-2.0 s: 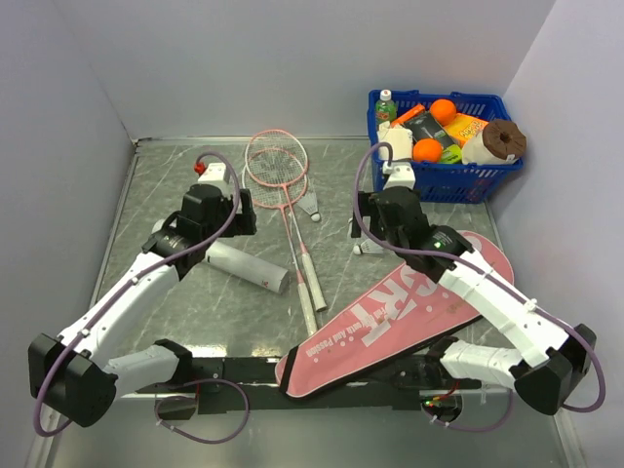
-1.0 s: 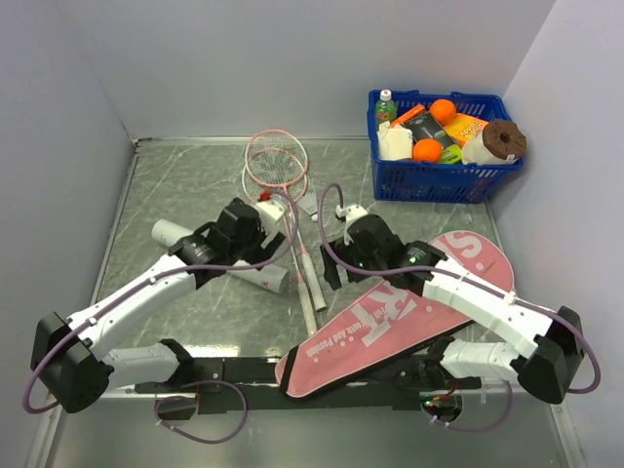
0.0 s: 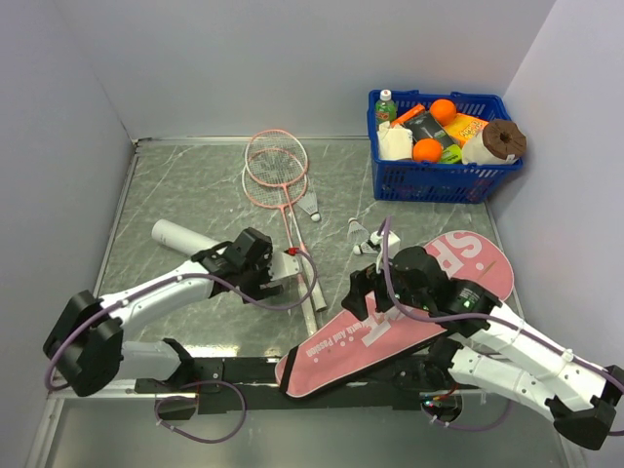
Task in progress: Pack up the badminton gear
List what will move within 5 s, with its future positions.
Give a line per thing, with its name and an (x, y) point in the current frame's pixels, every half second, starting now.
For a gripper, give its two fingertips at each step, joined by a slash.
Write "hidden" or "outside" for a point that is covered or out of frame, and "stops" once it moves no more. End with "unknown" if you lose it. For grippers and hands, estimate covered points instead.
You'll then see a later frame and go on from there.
white shuttlecock tube: (220, 255) (221, 252) (221, 263) (222, 273) (223, 280) (223, 282) (224, 283) (237, 298) (245, 311) stops
clear round tube lid: hidden hidden hidden hidden hidden hidden hidden (305, 262) (310, 274) stops
robot's left gripper: (251, 257)/(259, 289) (259, 252)/(265, 284) (262, 252)/(268, 273) (261, 257)/(271, 277) (261, 266)/(272, 293) (262, 270)/(271, 292) (259, 252)/(271, 275) (279, 268)/(289, 292) (290, 279)/(298, 303) stops
robot's right gripper: (343, 302)/(368, 286) (344, 309)/(369, 293) (343, 309)/(367, 294) (340, 311)/(365, 296) (338, 311)/(364, 298) (337, 309)/(363, 296) (333, 293)/(360, 279) (326, 280)/(350, 261) (313, 287)/(329, 271) (303, 281)/(311, 274) (304, 274)/(305, 273)

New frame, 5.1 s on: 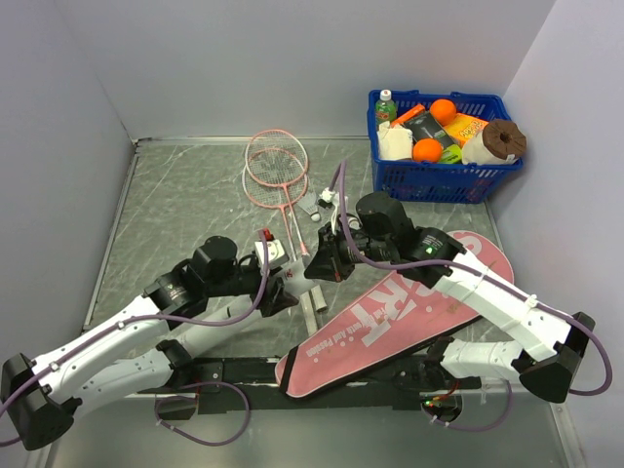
clear round tube lid: (311, 269) (314, 276) (332, 276) (340, 264) (343, 268) stops
robot's left gripper: (288, 276)/(298, 300) (290, 278)/(298, 305) (288, 282)/(294, 309) (282, 271)/(293, 295) (275, 263)/(289, 287) (272, 261)/(286, 284) (272, 261)/(287, 284) (272, 262)/(287, 285) (272, 262)/(287, 285) (277, 262)/(291, 285) (295, 276)/(307, 299)
robot's right gripper: (304, 274)/(304, 274) (310, 280)/(310, 280) (327, 269)/(327, 269) (337, 258)/(337, 258) (328, 266)/(338, 266) (345, 235)/(359, 236) (377, 239)/(393, 243) (367, 241)/(381, 244) (370, 242)/(370, 242) (364, 236)/(364, 236) (367, 255)/(367, 255)

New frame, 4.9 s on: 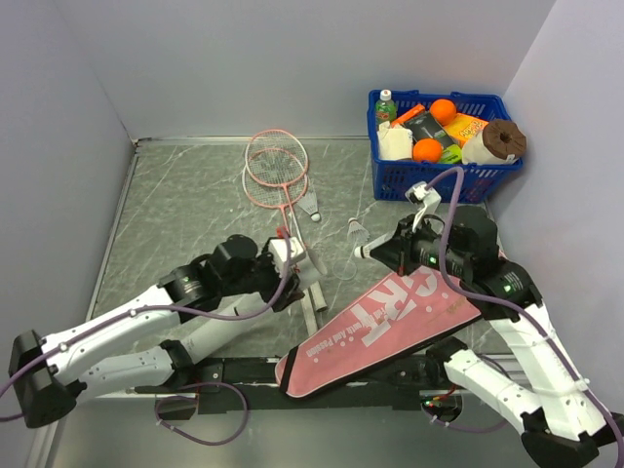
white shuttlecock: (371, 249) (351, 268) (328, 291) hidden hidden hidden hidden hidden hidden hidden hidden
robot's left gripper: (291, 271)/(304, 294) (301, 285)/(311, 311) (301, 286)/(310, 312) (298, 289)/(306, 316) (299, 289)/(307, 316) (300, 288)/(309, 315) (294, 281)/(305, 308) stops
robot's right gripper: (370, 251)/(370, 251) (347, 269)/(347, 269) (325, 292)/(325, 292) (300, 297)/(300, 297) (314, 291)/(324, 280) (342, 245)/(362, 244) (346, 248)/(366, 259) (346, 236)/(361, 249) (349, 235)/(356, 242) (348, 228)/(356, 235) (349, 223)/(360, 232)

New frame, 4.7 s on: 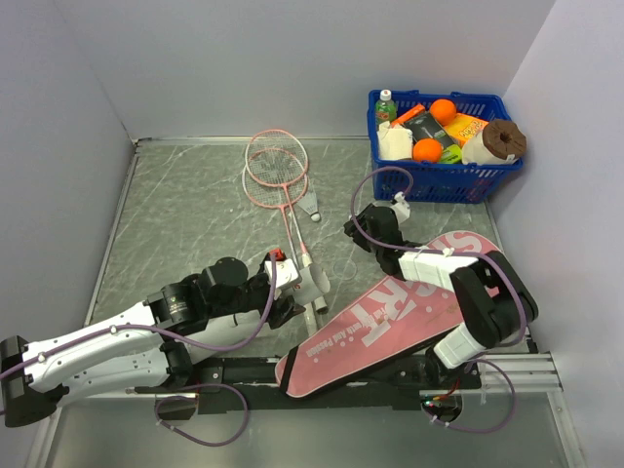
white shuttlecock: hidden hidden hidden (361, 221) (361, 221) (373, 246) (366, 277) hidden hidden hidden hidden
robot's left gripper: (294, 282)/(305, 308) (295, 282)/(305, 308) (295, 282)/(305, 308) (295, 282)/(306, 309) (297, 281)/(308, 306) (308, 278)/(317, 304) (305, 281)/(314, 307) stops
robot's right gripper: (347, 224)/(357, 232) (349, 224)/(360, 232) (352, 223)/(359, 229) (357, 215)/(357, 215) (362, 215)/(362, 215) (378, 248)/(378, 248) (368, 281)/(368, 281) (341, 288)/(341, 288) (314, 283)/(314, 283) (307, 283)/(310, 280) (336, 221)/(348, 217)

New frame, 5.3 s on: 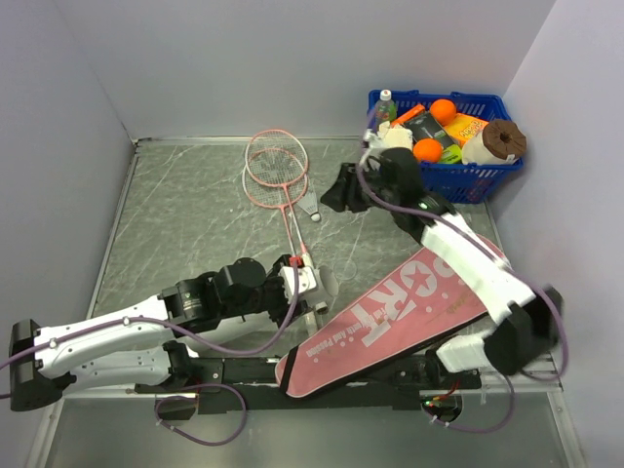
white shuttlecock: (310, 207) (310, 207) (310, 207) (310, 212) (312, 221) (313, 223) (313, 223) (313, 223) (314, 224) (323, 231) (330, 229)
robot's left gripper: (302, 280)/(312, 308) (288, 265)/(303, 290) stops
robot's right gripper: (322, 199)/(335, 197) (299, 187)/(313, 186) (292, 184)/(305, 184) (299, 203)/(312, 204) (307, 207)/(320, 208) (316, 206)/(329, 206) (312, 193)/(326, 192) (296, 199)/(307, 197) (297, 211)/(308, 210) (307, 227)/(318, 224) (320, 229)/(326, 228)

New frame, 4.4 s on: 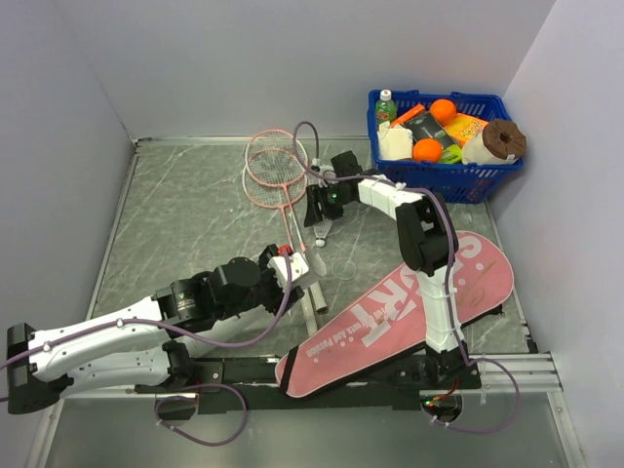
white shuttlecock: (322, 231) (329, 229) (337, 227) (345, 224) (337, 242) (319, 255) hidden hidden hidden hidden hidden
robot's left gripper: (289, 267)/(303, 292) (289, 267)/(304, 292) (290, 267)/(304, 292) (292, 269)/(306, 293) (292, 269)/(306, 294) (290, 270)/(305, 295) (293, 270)/(307, 295) (292, 274)/(305, 300) (287, 282)/(298, 309) (295, 275)/(306, 303) (295, 274)/(307, 301)
robot's right gripper: (305, 225)/(317, 223) (319, 228)/(326, 226) (326, 231)/(326, 231) (340, 217)/(340, 217) (332, 236)/(332, 236) (317, 250)/(317, 250) (326, 253)/(326, 253) (299, 275)/(299, 275) (296, 288)/(301, 280) (327, 274)/(336, 264) (338, 253)/(346, 250)

